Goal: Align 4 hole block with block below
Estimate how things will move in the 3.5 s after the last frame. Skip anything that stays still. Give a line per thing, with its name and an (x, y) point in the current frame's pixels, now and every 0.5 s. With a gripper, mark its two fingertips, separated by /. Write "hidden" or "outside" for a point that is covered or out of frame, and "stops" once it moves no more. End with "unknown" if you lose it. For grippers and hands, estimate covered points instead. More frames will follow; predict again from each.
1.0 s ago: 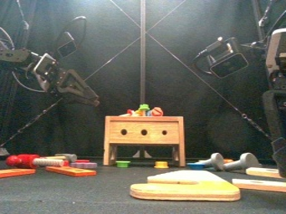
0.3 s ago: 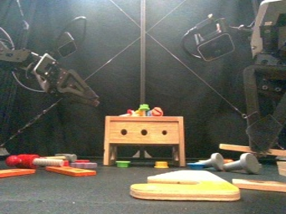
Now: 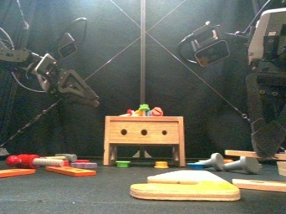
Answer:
natural wood four-hole block: (263, 155) (263, 157) (263, 164) (264, 166) stops
right gripper: (266, 159)/(262, 154) (268, 161)/(263, 156) (269, 168)/(264, 163) (270, 170)/(265, 165) stops

